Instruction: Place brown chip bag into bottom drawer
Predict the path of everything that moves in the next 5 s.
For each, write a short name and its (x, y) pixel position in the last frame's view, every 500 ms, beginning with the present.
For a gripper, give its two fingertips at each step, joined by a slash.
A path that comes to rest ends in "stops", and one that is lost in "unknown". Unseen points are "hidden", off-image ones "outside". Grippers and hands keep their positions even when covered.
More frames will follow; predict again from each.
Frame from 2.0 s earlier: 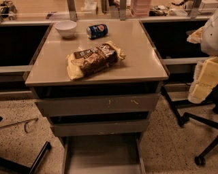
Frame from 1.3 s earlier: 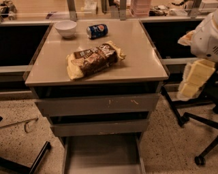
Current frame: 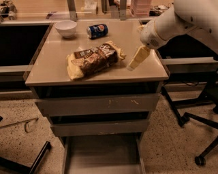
brown chip bag: (94, 60) (94, 60) (94, 60) (94, 60) (94, 60) (94, 60) (94, 60) (94, 62) (94, 61) (96, 64) (95, 71)
robot gripper: (130, 68)/(138, 29) (122, 64)/(126, 26) (116, 64)/(117, 27) (111, 66)/(110, 30) (108, 68)/(104, 34) (107, 70)/(101, 38) (105, 72)/(97, 41) (101, 68)/(96, 48) (98, 63)/(96, 52) (98, 63)/(97, 52) (96, 69)/(96, 58)

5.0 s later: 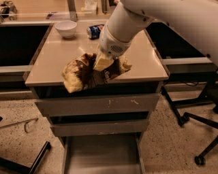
brown chip bag: (95, 71) (92, 87) (92, 88) (94, 107) (96, 125) (96, 129) (96, 141) (100, 149) (102, 151) (103, 149) (110, 159)
robot gripper: (96, 69)/(96, 58) (93, 84)/(93, 72) (93, 85)/(94, 73) (96, 105)/(97, 95) (98, 123)/(99, 114) (98, 127)/(99, 118) (97, 139)/(98, 131) (102, 148)/(104, 142) (104, 150)/(106, 144) (105, 149)/(107, 143) (112, 158)/(114, 153)

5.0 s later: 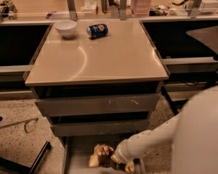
brown chip bag: (110, 159) (116, 163) (119, 164) (116, 166) (106, 172) (108, 166) (109, 161) (110, 157) (110, 158) stops
robot gripper: (112, 158)/(114, 153) (118, 163)/(120, 158) (119, 165)/(121, 160) (116, 167)/(118, 162) (107, 173)/(110, 168) (109, 168)/(112, 162) (111, 162)/(114, 157) (111, 157)/(114, 152) (112, 158)/(115, 154) stops

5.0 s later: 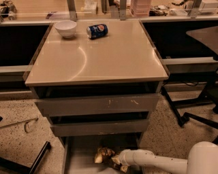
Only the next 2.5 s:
robot gripper: (112, 159)/(115, 155) (111, 161)/(117, 153) (107, 167)/(122, 148) (114, 166)/(132, 146) (121, 165)/(142, 144) (125, 164)/(149, 143)

